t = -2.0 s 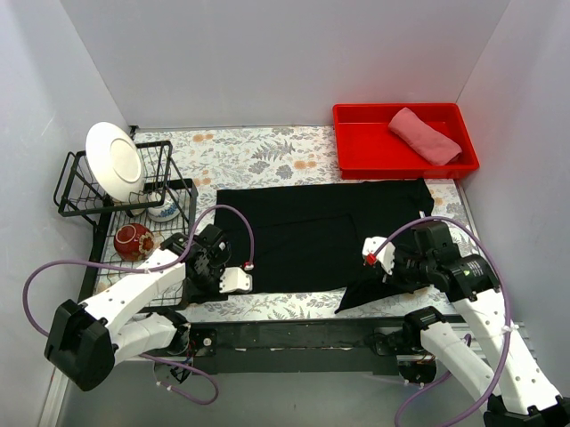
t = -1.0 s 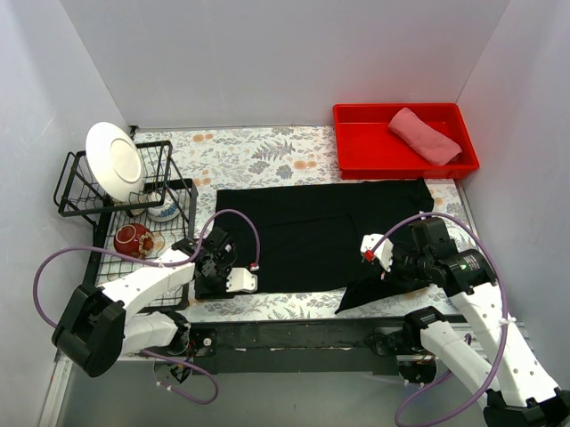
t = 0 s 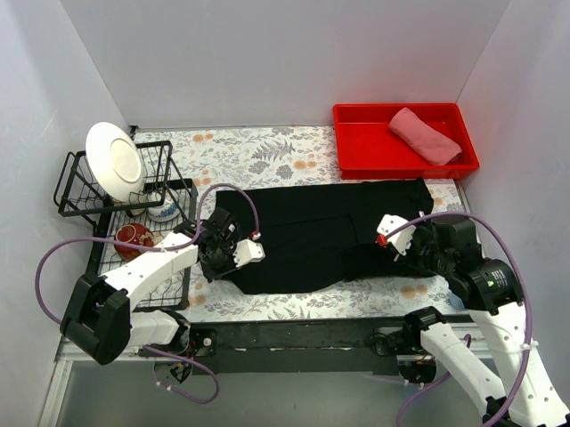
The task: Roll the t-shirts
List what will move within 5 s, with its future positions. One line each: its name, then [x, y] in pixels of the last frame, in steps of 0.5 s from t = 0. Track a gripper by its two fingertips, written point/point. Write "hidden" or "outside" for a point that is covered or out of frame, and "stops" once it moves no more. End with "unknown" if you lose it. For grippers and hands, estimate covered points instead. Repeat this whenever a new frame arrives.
black t-shirt: [322, 235] [324, 230] [327, 227] [328, 223] [328, 220] stops
robot's left gripper: [218, 276]/[218, 278] [208, 265]/[209, 267] [213, 248]/[215, 249] [214, 237]/[215, 238] [207, 234]/[209, 235] [209, 230]/[210, 230] [211, 225]/[212, 226] [211, 224]/[212, 225] [202, 188]/[210, 192] [212, 229]/[218, 233] [214, 240]/[219, 243]
robot's right gripper: [406, 246]/[406, 246] [414, 237]/[415, 237] [422, 213]/[423, 213] [416, 194]/[416, 194] [416, 181]/[416, 180] [410, 176]/[410, 176] [408, 176]/[409, 176] [408, 177]/[409, 177] [419, 165]/[428, 158] [422, 228]/[428, 221] [420, 242]/[425, 237]

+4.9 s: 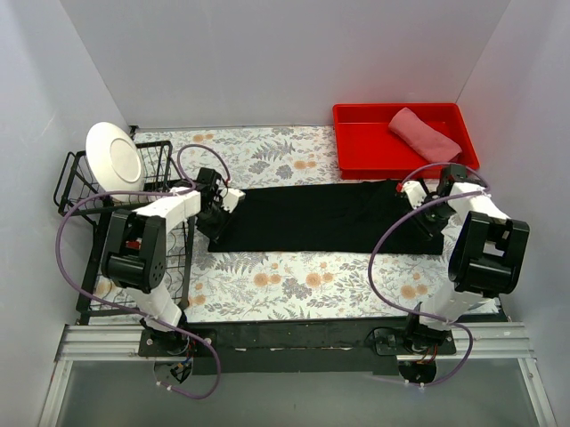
robot's left gripper: [214, 239]/[219, 242] [213, 246]/[217, 249] [224, 215]/[230, 219] [335, 200]/[341, 203] [361, 200]/[367, 203] [370, 206]/[375, 209] [365, 204]/[370, 206] [367, 204]/[368, 205] [356, 197]/[357, 197] [359, 189]/[360, 189] [358, 183]/[359, 184]
robot's right gripper: [419, 240]/[425, 234] [425, 245]/[430, 241] [431, 247]/[436, 243] [428, 237]/[434, 234] [425, 239]/[431, 236] [423, 243]/[428, 241] stops

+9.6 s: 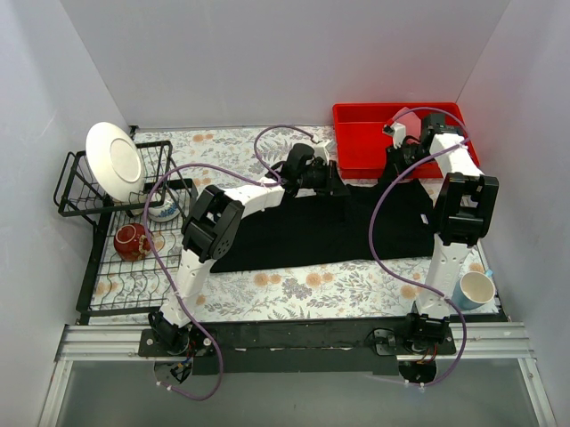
black t-shirt: [322, 225] [320, 225] [318, 225] [316, 225] [314, 224] [311, 224] [309, 224] [307, 224] [305, 224] stops
robot's left gripper: [348, 192]/[349, 192] [330, 194]/[339, 196] [277, 219]/[280, 223] [240, 261]/[241, 263] [231, 276]/[233, 278] [224, 266]/[230, 276] [222, 284]/[223, 288] [248, 304]/[248, 306] [255, 327]/[255, 328] [274, 324]/[274, 327] [304, 239]/[309, 257]
robot's right gripper: [381, 181]/[381, 181] [380, 186]/[391, 179] [385, 198]/[395, 191] [355, 206]/[355, 206] [327, 200]/[327, 200] [336, 184]/[336, 184] [367, 200]/[377, 187] [356, 200]/[362, 193] [317, 199]/[319, 194] [265, 193]/[266, 189] [283, 160]/[295, 144]

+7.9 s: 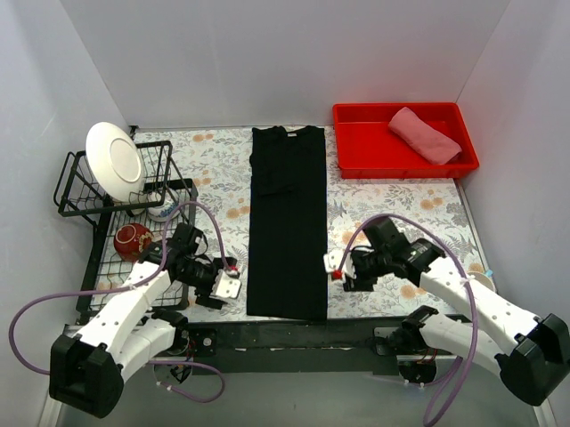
black t-shirt: [288, 222] [288, 222] [288, 222] [288, 222] [288, 222] [288, 222] [288, 217] [288, 213] [288, 210] stops
robot's left gripper: [236, 277]/[228, 302] [246, 293]/[238, 307] [251, 301]/[244, 312] [253, 310]/[248, 318] [253, 315]/[251, 317] [251, 306]/[250, 308] [261, 296]/[260, 298] [269, 284]/[269, 285] [266, 270]/[267, 272] [261, 261]/[261, 262] [256, 256]/[257, 257]
robot's right gripper: [345, 287]/[341, 269] [339, 309]/[330, 293] [326, 313]/[316, 299] [322, 318]/[315, 308] [317, 314]/[317, 313] [320, 308]/[320, 308] [319, 287]/[319, 287] [319, 278]/[319, 278] [323, 267]/[323, 267] [322, 263]/[322, 263] [320, 258]/[320, 258]

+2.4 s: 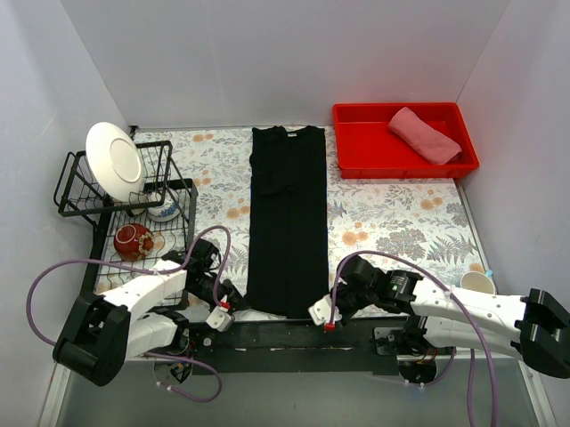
black t-shirt: [288, 222] [288, 218] [288, 214] [288, 211] stops
robot's left gripper: [250, 307]/[249, 309] [260, 297]/[259, 299] [269, 285]/[269, 287] [267, 274]/[268, 275] [261, 261]/[262, 262] [257, 257]/[258, 258] [255, 249]/[258, 251] [252, 230]/[260, 240] [245, 246]/[257, 252] [246, 257]/[256, 260] [251, 263]/[256, 264]
robot's right gripper: [321, 309]/[321, 309] [320, 291]/[320, 291] [317, 278]/[317, 278] [322, 268]/[322, 268] [323, 264]/[323, 264] [320, 257]/[320, 257] [319, 253]/[319, 253] [330, 233]/[337, 223] [326, 249]/[339, 236] [322, 254]/[333, 245] [320, 257]/[328, 252]

